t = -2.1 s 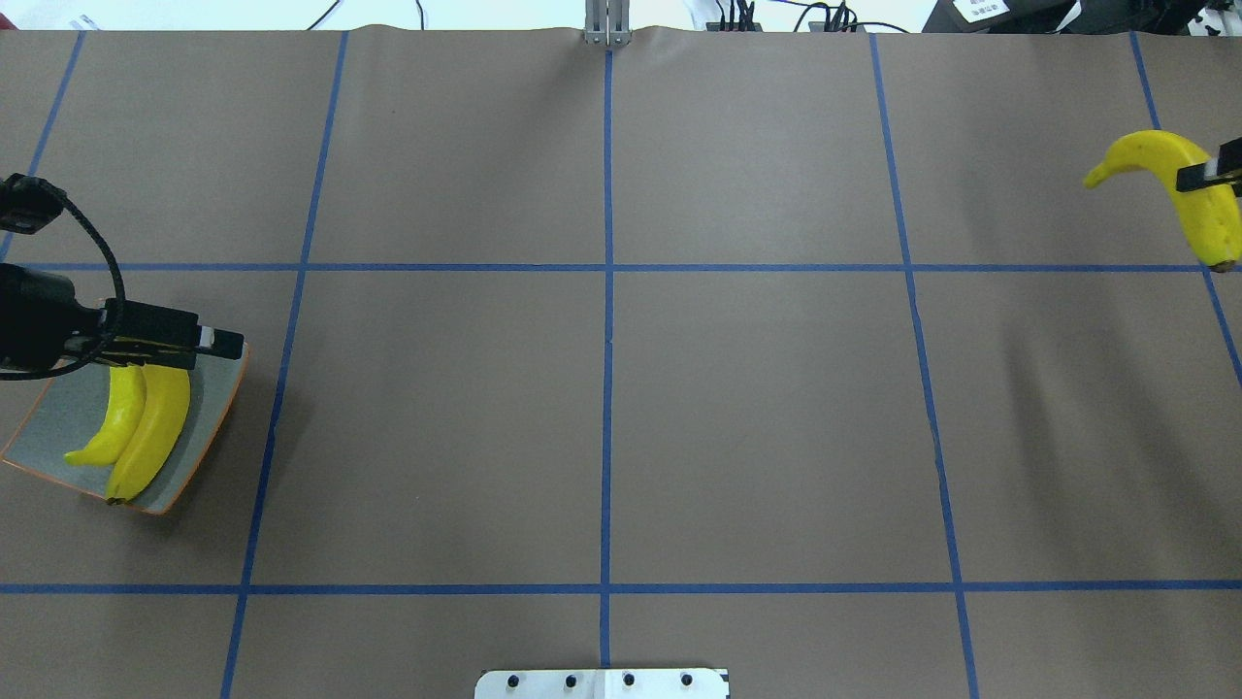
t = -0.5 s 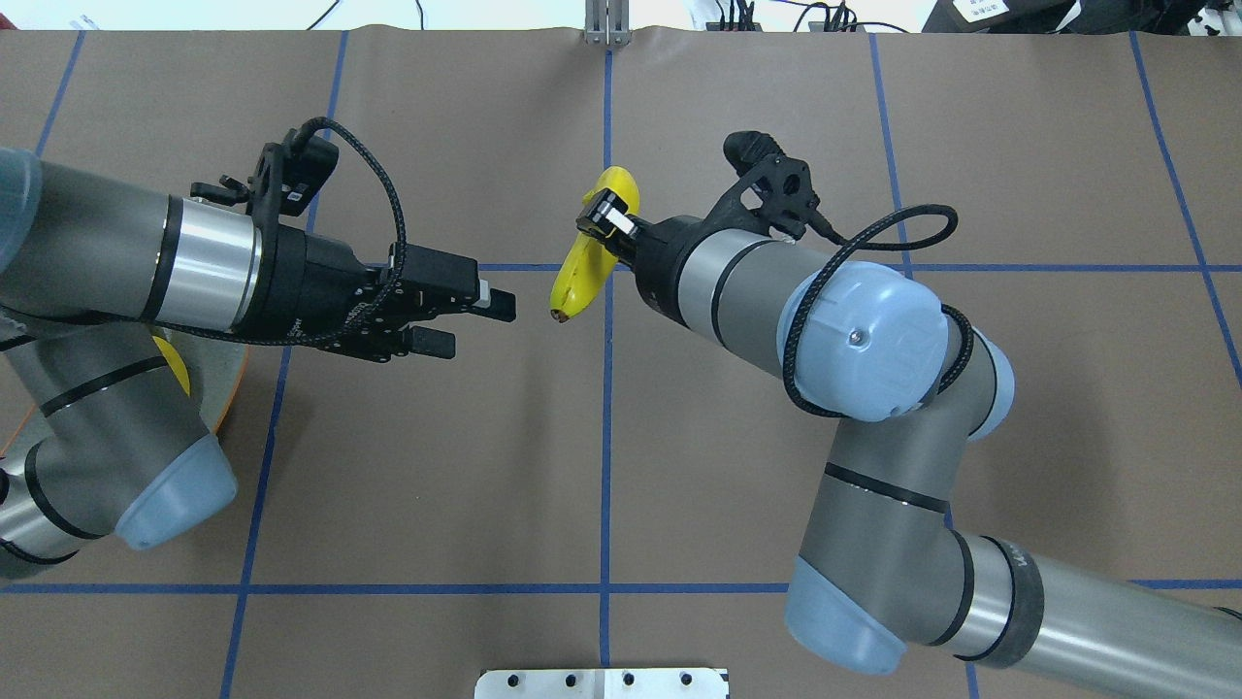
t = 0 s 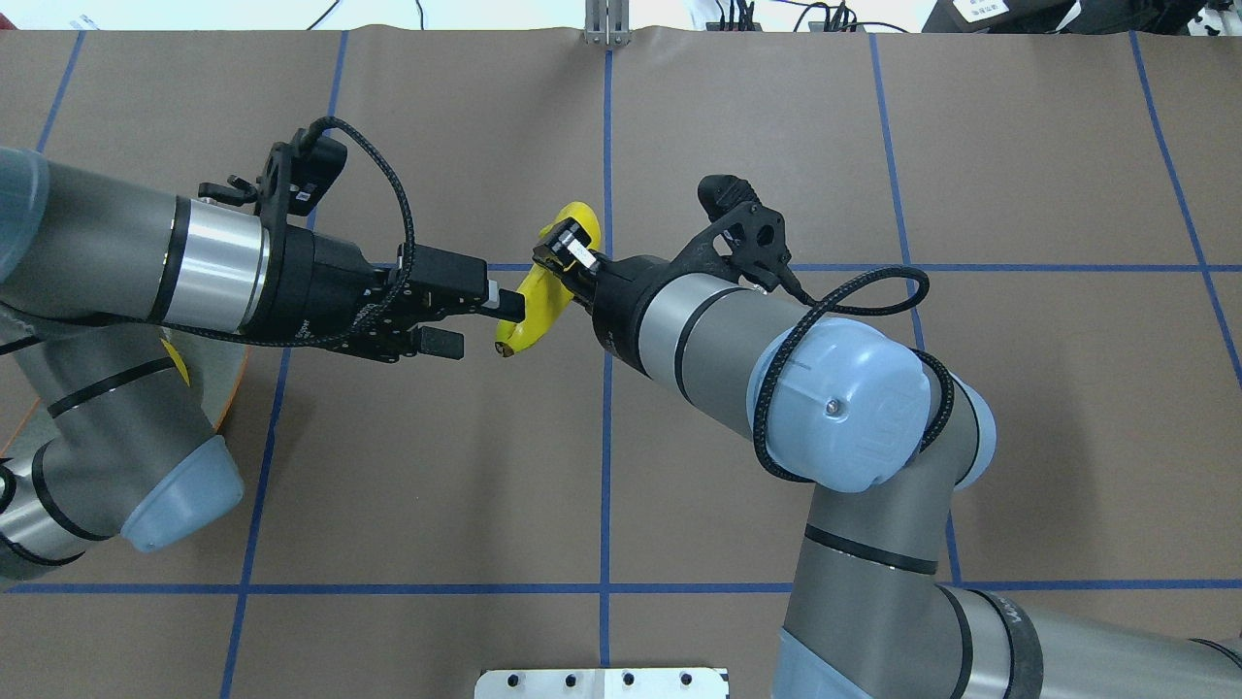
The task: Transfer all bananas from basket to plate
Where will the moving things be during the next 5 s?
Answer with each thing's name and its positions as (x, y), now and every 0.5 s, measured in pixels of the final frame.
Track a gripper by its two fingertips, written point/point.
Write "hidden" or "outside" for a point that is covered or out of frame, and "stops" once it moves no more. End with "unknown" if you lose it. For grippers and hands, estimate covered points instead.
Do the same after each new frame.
yellow banana: (547, 280) (531, 296) (530, 297) (530, 297) (490, 304) (434, 314) (378, 324) (215, 353) (137, 377) (149, 386) (162, 394)
robot's left gripper: (465, 344)/(521, 310) (467, 344)/(522, 312) (496, 352)/(545, 325) (519, 357)/(552, 340) (523, 353)/(544, 343) (494, 356)/(515, 345) (357, 383)/(376, 377) (185, 413)/(205, 416) (103, 433)/(127, 441) (74, 423)/(132, 442) (84, 417)/(145, 439)
robot's right gripper: (544, 253)/(571, 282) (529, 269)/(557, 299) (527, 269)/(555, 299) (526, 268)/(554, 298) (531, 264)/(563, 295) (555, 224)/(627, 286) (706, 208)/(784, 256) (857, 221)/(941, 242) (997, 228)/(1085, 226) (1068, 222)/(1156, 213) (1210, 245)/outside

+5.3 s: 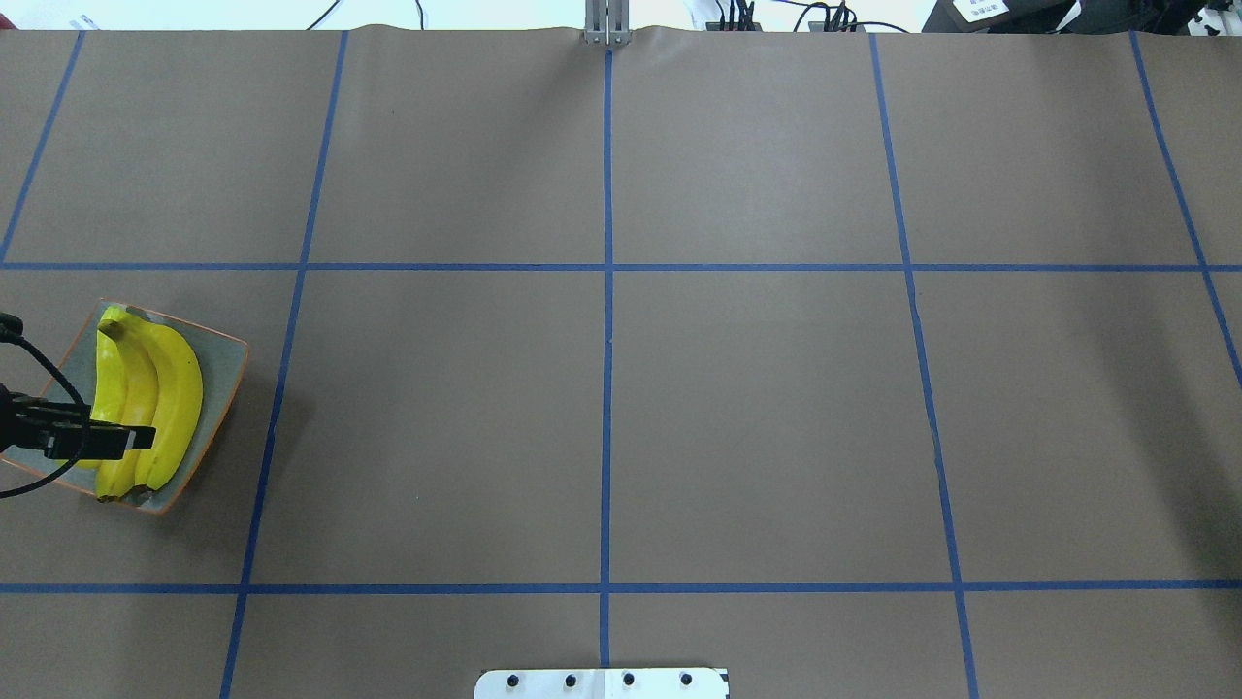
robot's left gripper: (90, 414)/(150, 436) (95, 411)/(154, 434) (98, 408)/(156, 432) (99, 406)/(157, 430) (100, 406)/(157, 430) (103, 403)/(161, 428) (110, 399)/(167, 424) (114, 398)/(170, 422) (116, 398)/(172, 422) (152, 383)/(206, 408) (264, 362)/(312, 378)

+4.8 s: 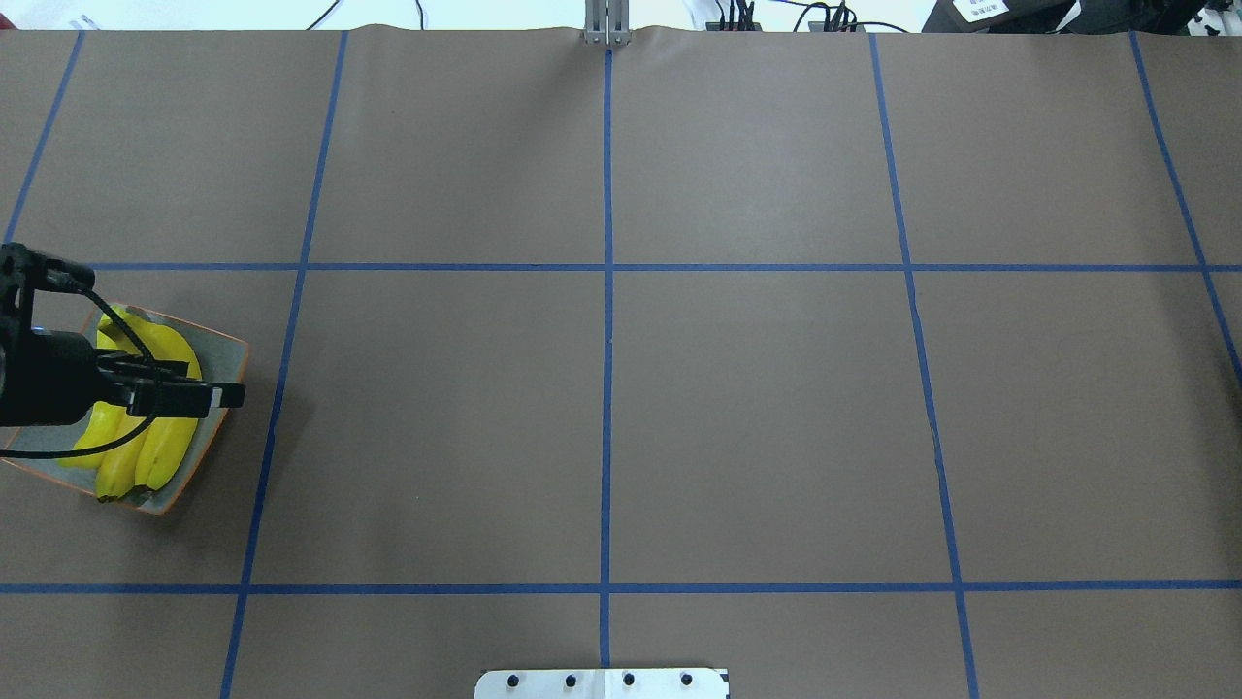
yellow banana: hidden (1204, 91) (1007, 146) (773, 198) (657, 275) (597, 319) (590, 322) (570, 327) (550, 331) (394, 336) (249, 350)
robot's left gripper: (196, 370)/(248, 392) (369, 370)/(417, 379) (453, 362)/(504, 363) (535, 360)/(591, 357) (551, 365)/(609, 362) (553, 371)/(611, 369) (569, 392)/(622, 392) (592, 393)/(615, 393) (564, 393)/(586, 393) (403, 397)/(423, 397) (245, 406)/(266, 412)
robot's right gripper: outside outside (988, 136)/(1009, 154) (761, 187)/(785, 208) (645, 260)/(674, 282) (583, 307)/(616, 328) (577, 310)/(609, 331) (578, 298)/(613, 321) (583, 244)/(656, 293) (700, 172)/(775, 220) (836, 191)/(916, 216)

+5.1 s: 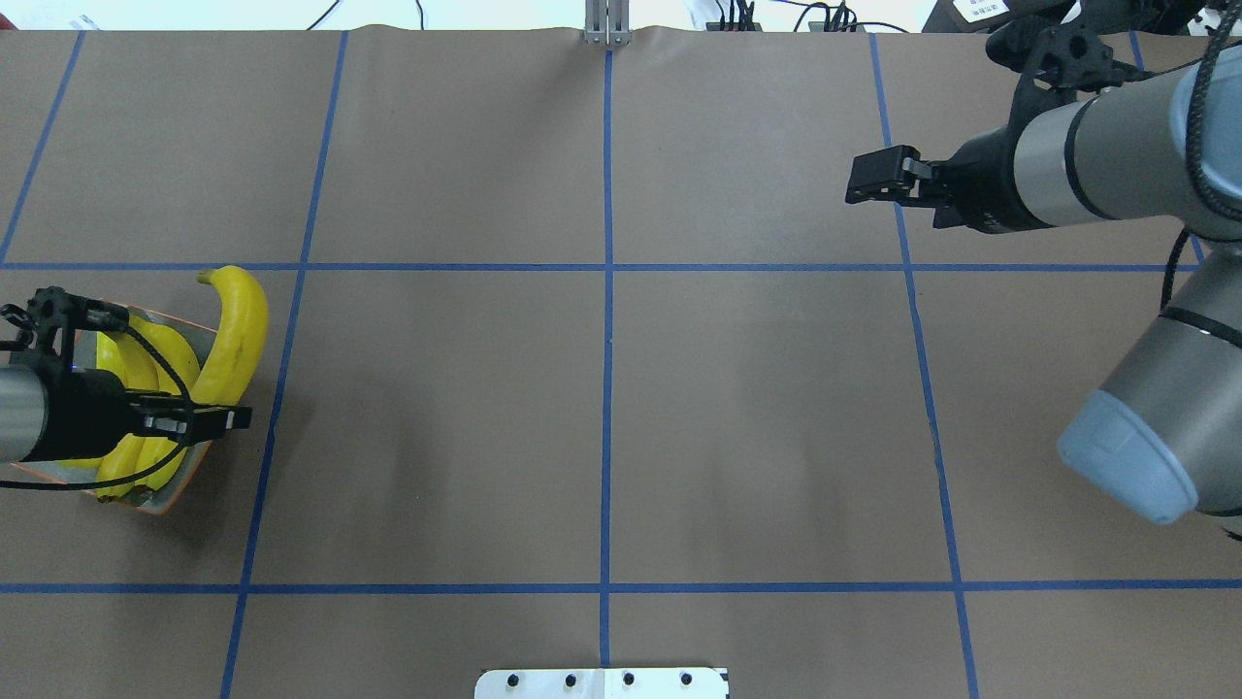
yellow banana: (231, 351) (155, 375) (160, 381) (173, 385) (187, 390) stops
robot's left gripper: (227, 409)/(248, 416) (137, 429)/(160, 439) (106, 417)/(168, 442) (84, 402)/(149, 426) outside outside outside stops
robot's right gripper: (856, 193)/(936, 215) (958, 200)/(1040, 209) (967, 199)/(1049, 207) (1021, 206)/(1103, 208) (1165, 244)/outside outside outside outside outside outside outside

